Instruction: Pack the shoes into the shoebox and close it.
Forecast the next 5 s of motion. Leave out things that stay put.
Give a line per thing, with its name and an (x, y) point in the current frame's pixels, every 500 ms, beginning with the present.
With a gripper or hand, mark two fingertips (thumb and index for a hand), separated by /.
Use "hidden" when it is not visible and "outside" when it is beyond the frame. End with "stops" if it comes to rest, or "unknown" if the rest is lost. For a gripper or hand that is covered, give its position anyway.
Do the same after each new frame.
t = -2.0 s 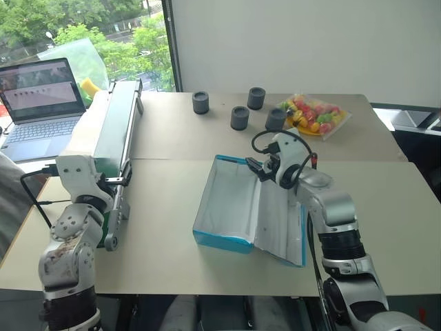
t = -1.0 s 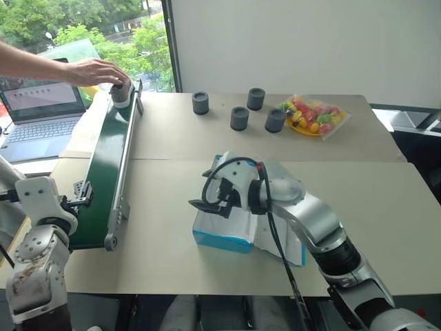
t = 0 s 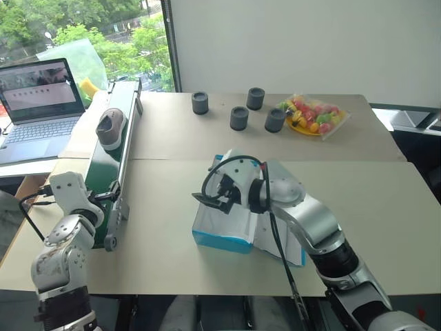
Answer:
gray-brown shoe with white sole: (112, 129) (105, 153) (99, 161) (95, 140) (210, 136) (231, 133) (229, 131) (259, 119) (240, 158) (247, 195) (255, 210)
blue shoebox with hinged lid: (247, 209) (247, 209) (248, 209) (249, 209) (243, 208) (243, 208) (243, 208) (243, 208) (243, 208) (251, 209) (266, 212)
left gripper: (83, 184)/(116, 181) (87, 185)/(119, 182) (82, 178)/(112, 178) (79, 159)/(106, 160) (186, 158)/(210, 160) (203, 158)/(228, 164) (197, 158)/(228, 165) (194, 184)/(220, 200) (190, 193)/(209, 220) (178, 192)/(193, 223) (184, 189)/(198, 221)
right gripper: (192, 194)/(208, 169) (193, 190)/(212, 166) (194, 183)/(214, 162) (196, 168)/(216, 153) (216, 140)/(224, 157) (205, 137)/(215, 153) (205, 136)/(215, 151) (239, 132)/(245, 143) (224, 171)/(232, 176) (232, 207)/(238, 210) (242, 223)/(247, 224)

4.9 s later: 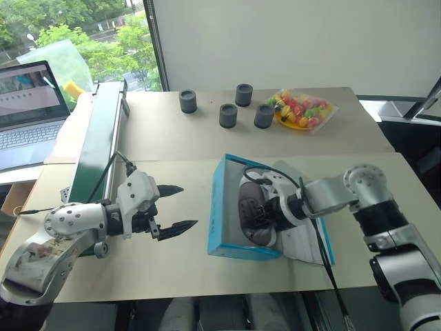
gray-brown shoe with white sole: (257, 210) (245, 208) (225, 197) (233, 206) (240, 215) stops
gray-brown shoe with white sole: hidden hidden hidden hidden hidden (16, 79) (91, 83) (106, 95) (103, 113) (96, 137) (90, 162)
blue shoebox with hinged lid: (266, 212) (265, 212) (256, 211) stops
left gripper: (184, 190)/(198, 221) (183, 188)/(198, 220) (183, 186)/(198, 217) (123, 172)/(152, 186) (63, 159)/(105, 155) (48, 170)/(86, 165) (52, 177)/(88, 174) (66, 181)/(101, 179) (72, 181)/(107, 179) (74, 185)/(108, 184) (73, 190)/(105, 190)
right gripper: (247, 223)/(251, 225) (225, 221)/(233, 222) (212, 195)/(217, 206) (218, 166)/(233, 169) (224, 137)/(248, 132) (208, 162)/(229, 150) (197, 171)/(218, 157) (196, 181)/(214, 159) (190, 197)/(206, 170) (190, 207)/(203, 179) (190, 210)/(202, 181)
human hand: outside outside outside outside outside (17, 101)/(28, 88) (98, 90)/(105, 80) outside outside outside outside

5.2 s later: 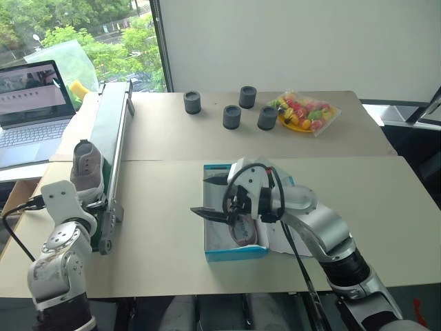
gray-brown shoe with white sole: (240, 215) (245, 216) (245, 216) (242, 216) (240, 215) (240, 215) (240, 215) (237, 215) (233, 215) stops
gray-brown shoe with white sole: (87, 172) (85, 159) (177, 127) (213, 121) (230, 114) (244, 121) (241, 168) (230, 206) (226, 205) (218, 193) (215, 185)
blue shoebox with hinged lid: (256, 211) (260, 211) (261, 212) (258, 211) (256, 211) (256, 211) (256, 211) (253, 211) (247, 212) stops
left gripper: (72, 192)/(103, 193) (73, 184)/(101, 185) (156, 160)/(180, 162) (186, 157)/(212, 165) (200, 154)/(228, 168) (197, 172)/(223, 192) (189, 191)/(211, 218) (187, 200)/(206, 231) (185, 198)/(204, 231) (188, 197)/(206, 230) (188, 196)/(207, 228)
right gripper: (190, 209)/(203, 181) (189, 204)/(203, 177) (212, 125)/(218, 143) (212, 123)/(219, 142) (211, 123)/(221, 139) (225, 136)/(233, 148) (234, 184)/(239, 190) (225, 218)/(230, 222) (220, 217)/(226, 220) (213, 206)/(219, 210) (207, 198)/(213, 201)

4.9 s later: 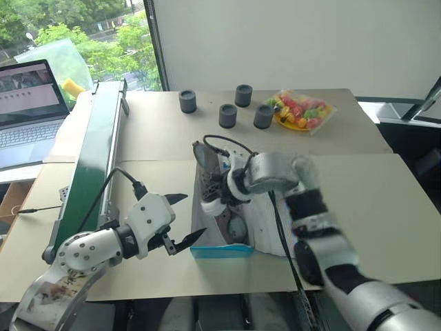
gray-brown shoe with white sole: (231, 214) (233, 215) (232, 214) (227, 210) (227, 209) (229, 209) (234, 209) (231, 208) (231, 201) (232, 192) (231, 192)
gray-brown shoe with white sole: (209, 179) (222, 204) (213, 210) (205, 205) (205, 203) (207, 203) (212, 202) (210, 202) (209, 199) (209, 194) (209, 194)
blue shoebox with hinged lid: (244, 210) (246, 211) (244, 209) (238, 204) (237, 203) (240, 203) (244, 204) (242, 203) (239, 195) (239, 182) (242, 174)
left gripper: (188, 196)/(207, 228) (189, 194)/(209, 226) (190, 191)/(209, 223) (188, 192)/(209, 223) (187, 187)/(208, 218) (187, 188)/(206, 219) (190, 194)/(208, 220) (187, 189)/(205, 217) (162, 183)/(182, 214) (165, 180)/(186, 210) (165, 176)/(187, 207)
right gripper: (203, 192)/(209, 195) (213, 218)/(220, 219) (206, 223)/(214, 224) (195, 212)/(205, 214) (202, 172)/(206, 178) (225, 168)/(231, 174) (285, 254)/(290, 256) (279, 262)/(286, 258) (272, 227)/(280, 222) (268, 201)/(277, 198) (272, 185)/(280, 182)

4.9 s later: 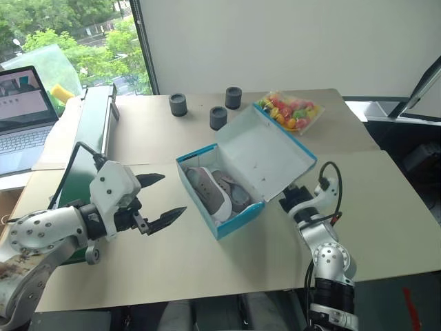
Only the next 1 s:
blue shoebox with hinged lid: (245, 172) (232, 181) (219, 189)
right gripper: (281, 185)/(289, 181) (236, 187)/(244, 183) (192, 190)/(199, 184)

